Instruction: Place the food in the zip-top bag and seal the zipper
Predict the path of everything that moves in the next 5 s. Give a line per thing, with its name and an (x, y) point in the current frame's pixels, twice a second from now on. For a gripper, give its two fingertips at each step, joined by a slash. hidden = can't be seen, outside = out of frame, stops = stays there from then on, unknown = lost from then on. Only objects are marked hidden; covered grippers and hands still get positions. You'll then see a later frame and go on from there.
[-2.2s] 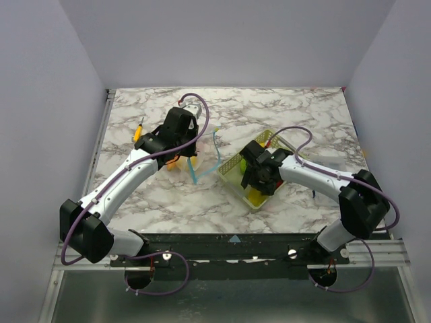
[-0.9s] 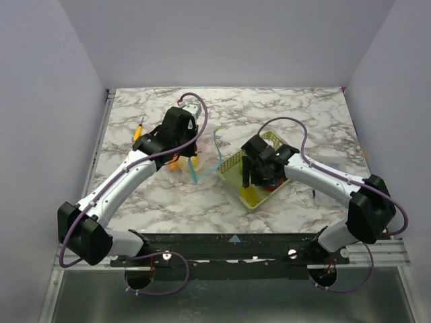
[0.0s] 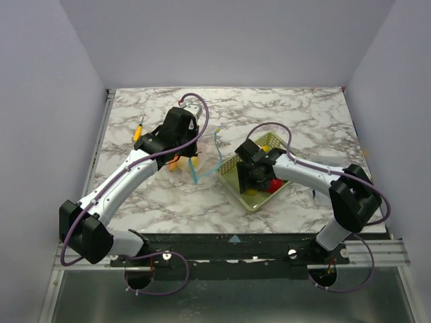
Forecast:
yellow bell pepper: (251, 187) (230, 161) (211, 149) (203, 156) (201, 161) stops
red tomato: (273, 184) (272, 183) (271, 183) (271, 183) (271, 183) (271, 183) (271, 184) (271, 185) (264, 181) (236, 168) (211, 154)
green cabbage: hidden (279, 165) (279, 165) (279, 165) (279, 165) hidden hidden hidden hidden (268, 184) (262, 188)
robot's right gripper: (243, 191)/(256, 189) (230, 169)/(244, 169) (205, 157)/(217, 158) (197, 154)/(213, 157) (215, 156)/(233, 157) (247, 177)/(267, 177) (261, 184)/(281, 184) (264, 183)/(282, 183) (258, 181)/(273, 181) (233, 169)/(247, 170) (210, 152)/(221, 153)

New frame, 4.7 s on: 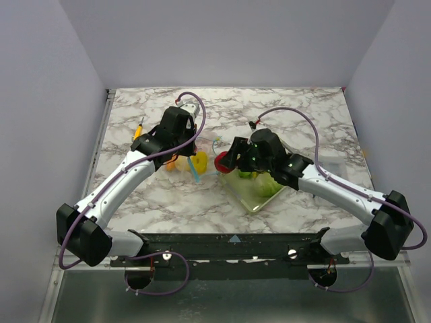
clear zip-top bag: (195, 157) (193, 157) (186, 155) (182, 153) (179, 153) (180, 146) (180, 153) stops
yellow bell pepper: (199, 161) (199, 161) (197, 155) (190, 153) (190, 155) (185, 145) (185, 150) (179, 148) stops
red tomato: (224, 162) (203, 148) (193, 155) (185, 160) (183, 161) (181, 156) (180, 161) (177, 161) stops
green cabbage: (268, 184) (259, 190) (263, 188) stops
robot's left gripper: (195, 147)/(195, 147) (193, 145)/(193, 145) (185, 140)/(185, 140) (179, 137)/(179, 137) (179, 136)/(179, 136) (175, 131)/(175, 131) (176, 146)/(176, 146) (172, 143)/(172, 143) (168, 143)/(168, 143) stops
robot's right gripper: (221, 161)/(234, 162) (202, 148)/(213, 149) (187, 140)/(202, 142) (197, 140)/(213, 142) (202, 154)/(213, 154) (195, 139)/(195, 139) (195, 148)/(195, 148) (191, 143)/(191, 143) (193, 146)/(198, 146) (245, 147)/(264, 149) (265, 158)/(286, 160)

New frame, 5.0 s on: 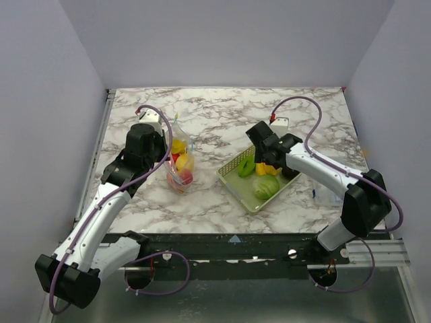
yellow lemon: (271, 168) hidden hidden hidden (256, 139) (210, 140) (179, 137) (184, 151) stops
robot's right gripper: (265, 158)/(286, 160) (266, 169)/(285, 171) (264, 168)/(282, 169) (266, 164)/(280, 164) (252, 147)/(265, 147) (210, 149)/(215, 147) (180, 142)/(186, 143) (176, 143)/(190, 146) (196, 140)/(212, 141) (256, 147)/(274, 151) (276, 159)/(295, 161)

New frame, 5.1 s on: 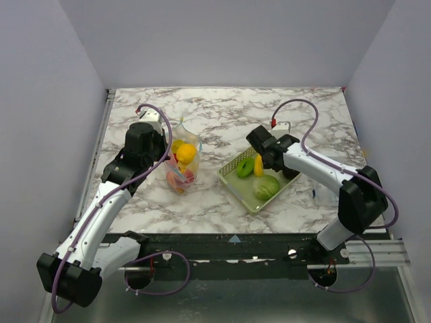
dark purple round fruit: (290, 172) (290, 172) (281, 165) (252, 148) (198, 133) (186, 146) (190, 162) stops
robot's right gripper: (277, 163)/(295, 164) (280, 170)/(299, 168) (282, 167)/(296, 165) (244, 145)/(256, 147) (196, 132)/(203, 132) (179, 132)/(193, 131) (193, 131)/(211, 130) (234, 155)/(254, 156) (246, 158)/(260, 169) (240, 159)/(251, 170) (241, 163)/(248, 169)

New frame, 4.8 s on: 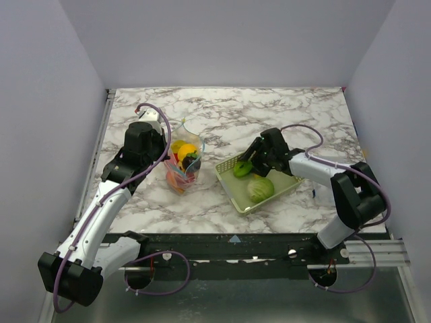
clear zip-top bag: (183, 157) (183, 157) (183, 157) (183, 157) (183, 157) (184, 158) (184, 159) (183, 159) (181, 160) (173, 168) (178, 178)
yellow bell pepper: (177, 147) (177, 147) (177, 147) (177, 147) (177, 147) (177, 147) (177, 147) (177, 147) (176, 148) (168, 160) (171, 171)
yellow lemon: (187, 153) (187, 153) (187, 153) (187, 153) (187, 153) (189, 152) (189, 152) (187, 154) (184, 153) (174, 160) (179, 170)
dark purple round fruit: (191, 163) (191, 163) (191, 163) (191, 163) (191, 163) (193, 164) (193, 164) (193, 165) hidden hidden (178, 188)
green star fruit: (243, 168) (242, 168) (244, 161) (230, 152) (199, 143) (181, 148) (176, 157) (173, 161) (173, 161) (166, 176) hidden
robot's left gripper: (168, 145)/(168, 145) (168, 145)/(168, 145) (168, 145)/(168, 145) (168, 145)/(168, 145) (168, 145)/(168, 145) (167, 145)/(167, 145) (167, 145)/(167, 145) (167, 144)/(167, 144) (167, 147)/(167, 147) (152, 155)/(160, 151) (126, 161)/(148, 149)
robot's right gripper: (239, 160)/(250, 170) (242, 163)/(248, 168) (245, 154)/(250, 159) (238, 155)/(244, 156) (189, 134)/(193, 133) (181, 139)/(190, 137) (185, 138)/(198, 136) (180, 175)/(198, 166) (182, 177)/(192, 171) (186, 174)/(186, 174) (196, 187)/(196, 187)

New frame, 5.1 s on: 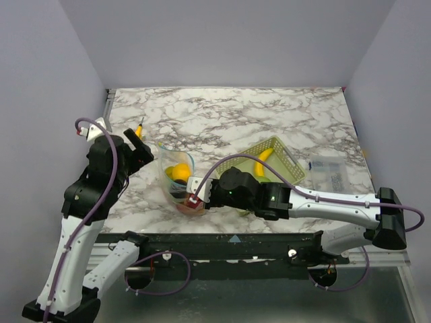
clear zip-top bag: (179, 180) (180, 182) (180, 184) (177, 184) (178, 186) (174, 188) (173, 190) (190, 182) stops
yellow bell pepper: (172, 173) (172, 175) (173, 175) (166, 181) (164, 178) (161, 186) (157, 190) (166, 185) (167, 194) (169, 198) (169, 198)
red tomato: hidden hidden hidden hidden hidden hidden (164, 202) (174, 196) (178, 201) stops
yellow lemon: (181, 172) (182, 174) (183, 174) (175, 176) (173, 178) (172, 182) hidden (185, 173) (185, 178) (184, 181) (184, 182)
dark purple round fruit: (178, 188) (178, 190) (180, 190) (182, 190) hidden (181, 190) (182, 190) (194, 187) (201, 187) stops
green star fruit: hidden hidden hidden (169, 191) hidden (172, 198) (172, 198) (184, 193) (190, 194) (193, 196) (194, 196)
robot's left gripper: (125, 160)/(148, 147) (143, 152)/(162, 140) (158, 150)/(161, 148) (143, 160)/(143, 159) (146, 165)/(146, 164) (145, 165)/(145, 164) (145, 164)/(145, 164) (146, 156)/(166, 157) (165, 156)/(181, 167) (180, 168)/(181, 169) (183, 171)/(183, 171)
robot's right gripper: (198, 188)/(198, 188) (199, 191)/(199, 191) (201, 191)/(201, 191) (210, 186)/(210, 185) (157, 189)/(171, 161) (148, 184)/(158, 157) (155, 169)/(155, 169) (179, 160)/(179, 160) (184, 166)/(184, 166) (186, 167)/(186, 167) (180, 167)/(180, 155)

